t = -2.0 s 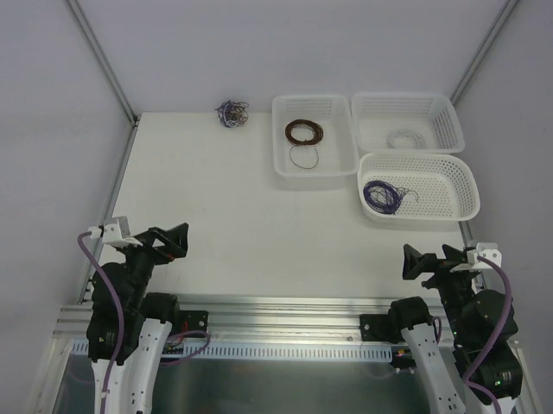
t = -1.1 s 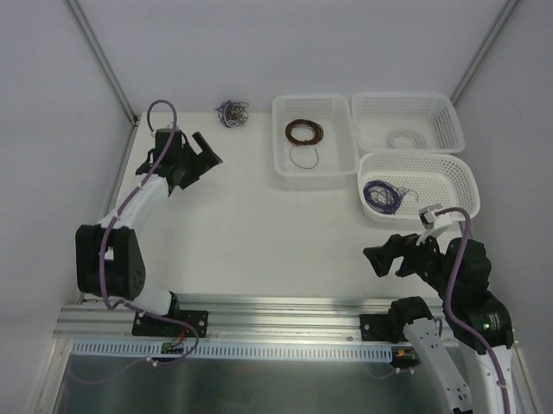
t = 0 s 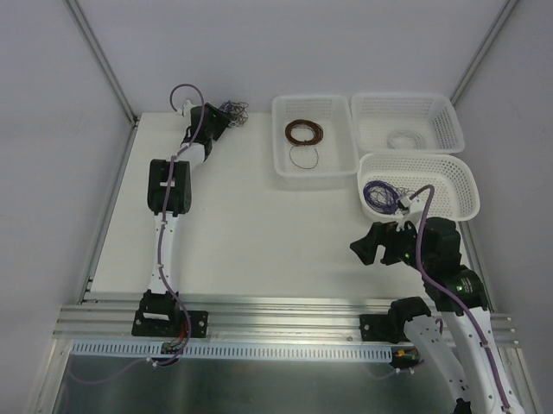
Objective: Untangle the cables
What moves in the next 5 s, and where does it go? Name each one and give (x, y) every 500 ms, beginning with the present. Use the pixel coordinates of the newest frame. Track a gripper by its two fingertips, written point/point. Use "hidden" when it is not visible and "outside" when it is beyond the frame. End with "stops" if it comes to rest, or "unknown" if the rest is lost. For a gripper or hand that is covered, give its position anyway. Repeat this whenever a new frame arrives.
tangled cable bundle: (232, 114) (228, 125) (243, 178) (258, 231) (259, 255) (256, 257) (257, 256) (263, 254) (268, 256) (273, 248) (273, 244)
long brown cable: (232, 114) (228, 125) (243, 178) (258, 231) (259, 255) (256, 257) (257, 256) (263, 252) (268, 252) (273, 239) (287, 228)
thin brown cable: (232, 114) (228, 125) (243, 178) (258, 231) (259, 255) (256, 257) (257, 256) (263, 254) (268, 256) (273, 248) (273, 244)
thin brown cable: (232, 114) (228, 125) (243, 178) (258, 231) (259, 255) (256, 257) (257, 256) (263, 254) (268, 256) (273, 248) (273, 244)
robot's left gripper: (224, 126)/(231, 116) (224, 136)/(224, 136) (231, 195)/(231, 195) (252, 243)/(252, 243) (241, 256)/(254, 255) (231, 266)/(247, 261) (232, 268)/(247, 262) (236, 260)/(251, 254) (247, 261)/(262, 255) (252, 256)/(265, 250) (242, 249)/(253, 244)
robot's right gripper: (352, 244)/(376, 239) (351, 245)/(376, 240) (346, 255)/(369, 250) (318, 269)/(340, 261) (277, 259)/(296, 245) (257, 262)/(268, 251) (259, 255)/(260, 254) (259, 242)/(259, 242) (259, 238)/(259, 238) (268, 211)/(268, 211) (318, 196)/(318, 196)

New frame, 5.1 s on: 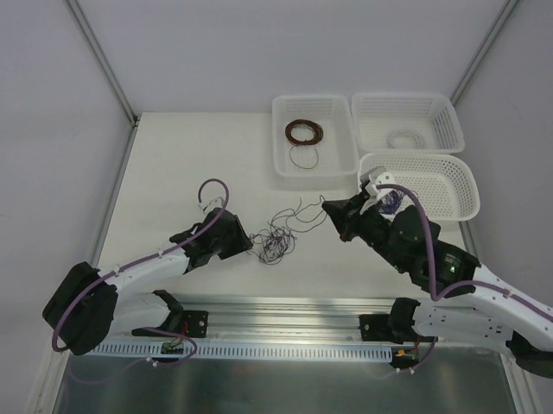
tangled cable bundle: (273, 243) (272, 243) (271, 242) (270, 241) (270, 241) (269, 245) (269, 247) (257, 245) (229, 242) (213, 239) (213, 238)
long brown cable: (289, 227) (287, 232) (284, 236) (281, 241) (284, 235) (286, 233) (299, 223) (311, 207) (316, 193) (318, 191) (302, 222)
thin brown cable: (273, 243) (272, 243) (271, 242) (270, 241) (270, 241) (271, 250) (271, 253) (260, 251) (233, 248) (217, 245) (217, 244)
thin brown cable: (273, 243) (272, 243) (271, 242) (270, 241) (270, 241) (269, 245) (269, 247) (257, 245) (229, 242) (213, 239) (213, 238)
robot's left gripper: (240, 248)/(251, 243) (215, 236)/(227, 231) (221, 240)/(244, 236) (233, 248)/(258, 246) (244, 248)/(270, 248) (255, 231)/(284, 229) (254, 238)/(281, 235) (239, 233)/(260, 229) (207, 231)/(229, 223) (193, 235)/(218, 223) (190, 221)/(217, 210)
robot's right gripper: (323, 203)/(323, 203) (337, 242)/(354, 238) (311, 251)/(330, 241) (299, 238)/(315, 231) (306, 225)/(306, 225) (308, 199)/(308, 199) (324, 195)/(324, 195) (391, 172)/(391, 172) (422, 161)/(422, 161) (435, 158)/(435, 158) (379, 200)/(379, 200)

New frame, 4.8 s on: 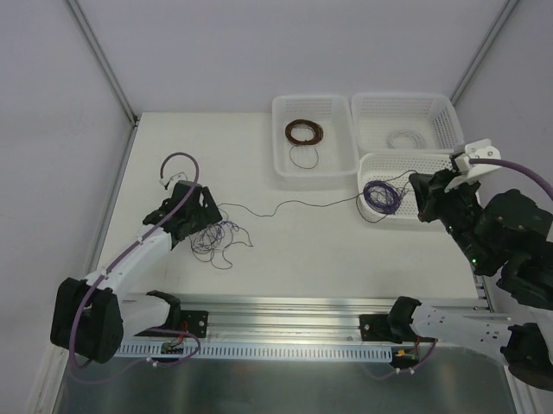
long brown cable: (313, 204) (290, 243) (295, 242) (298, 241) (298, 242) (300, 224) (320, 208) (325, 175) (326, 122) (322, 137) (312, 159)
robot's left gripper: (190, 227)/(217, 215) (195, 223)/(223, 215) (196, 234)/(224, 227) (196, 239)/(223, 228) (201, 241)/(226, 229) (202, 241)/(224, 230) (203, 241)/(225, 229) (207, 231)/(232, 221) (193, 218)/(221, 219) (188, 220)/(218, 221) (185, 219)/(215, 220)
robot's right gripper: (413, 173)/(413, 173) (354, 237)/(358, 235) (302, 236)/(319, 223) (266, 237)/(275, 221) (265, 229)/(267, 226) (284, 208)/(284, 208) (336, 163)/(336, 163) (332, 134)/(332, 134) (353, 22)/(353, 22) (329, 101)/(329, 101) (311, 152)/(334, 148)

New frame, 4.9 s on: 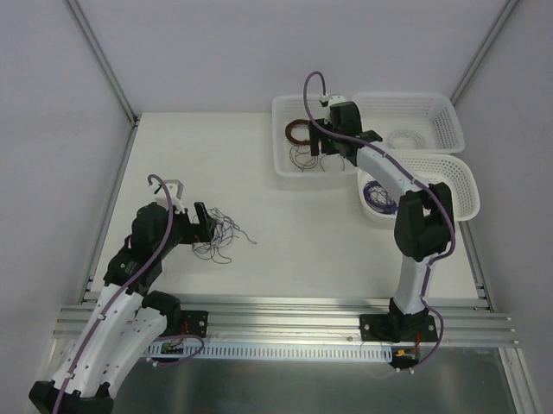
tangled cable bundle: (215, 235) (215, 235) (215, 236) (233, 239) (242, 241) stops
thin brown cable: (217, 240) (217, 240) (217, 241) (235, 242) (245, 243) (244, 244) (257, 240) (315, 223) (374, 200) (349, 169) (323, 152)
thin brown cable: (215, 235) (215, 235) (215, 236) (233, 239) (242, 241) stops
robot's left gripper: (186, 219)/(216, 220) (189, 228)/(218, 226) (210, 240)/(225, 234) (248, 239)/(263, 230) (230, 233)/(251, 221) (226, 243)/(249, 233) (234, 244)/(254, 236) (231, 244)/(250, 237) (227, 241)/(250, 232) (209, 213)/(238, 207) (193, 226)/(223, 227)
robot's right gripper: (312, 148)/(333, 144) (277, 199)/(300, 190) (284, 245)/(306, 234) (278, 262)/(298, 247) (259, 268)/(273, 251) (257, 266)/(258, 264) (264, 258)/(264, 258) (338, 215)/(338, 215) (398, 198)/(398, 198) (361, 153)/(361, 153) (331, 112)/(333, 111)

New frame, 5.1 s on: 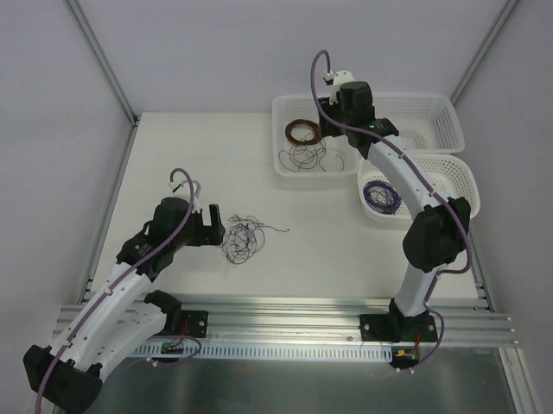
thin brown cable: (244, 238) (244, 238) (244, 238) (244, 238) (244, 238) (248, 231) (252, 226) (269, 205) (402, 170) (397, 176) (333, 154)
robot's left gripper: (193, 228)/(224, 229) (195, 231)/(225, 232) (197, 234)/(227, 234) (197, 235)/(226, 235) (198, 236)/(227, 236) (204, 237)/(232, 237) (228, 238)/(252, 234) (234, 244)/(245, 241) (234, 242)/(240, 241) (225, 236)/(244, 231) (197, 213)/(228, 211)
robot's right gripper: (321, 124)/(335, 120) (285, 177)/(303, 167) (253, 224)/(261, 218) (241, 239)/(245, 235) (242, 237)/(242, 237) (250, 215)/(250, 215) (261, 208)/(261, 208) (288, 182)/(288, 182) (413, 145)/(413, 145) (426, 155)/(426, 155) (347, 111)/(347, 111)

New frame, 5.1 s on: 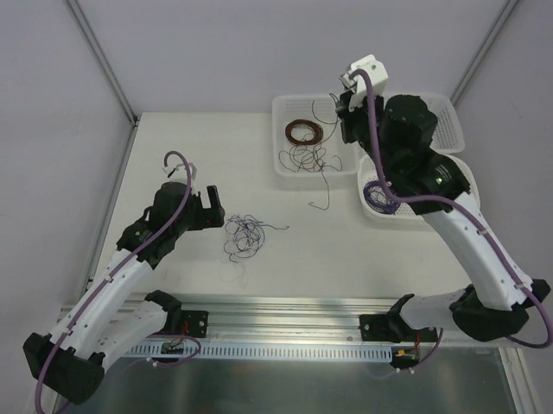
thin brown cable: (324, 151) (316, 114) (311, 145) (309, 159) (309, 159) (308, 156) (308, 154) (310, 159) stops
robot's left gripper: (192, 213)/(223, 211) (182, 220)/(214, 220) (183, 221)/(215, 221) (183, 222)/(215, 221) (183, 222)/(215, 221) (184, 223)/(215, 221) (183, 223)/(214, 221) (185, 223)/(216, 222) (199, 229)/(228, 230) (204, 234)/(233, 234) (205, 235)/(233, 235)
robot's right gripper: (339, 103)/(339, 103) (326, 57)/(326, 57) (317, 129)/(330, 126) (306, 157)/(320, 155) (286, 176)/(298, 175) (290, 182)/(290, 182) (300, 128)/(300, 128) (299, 150)/(315, 148) (274, 188)/(295, 178) (259, 222)/(271, 214) (256, 215)/(256, 215)

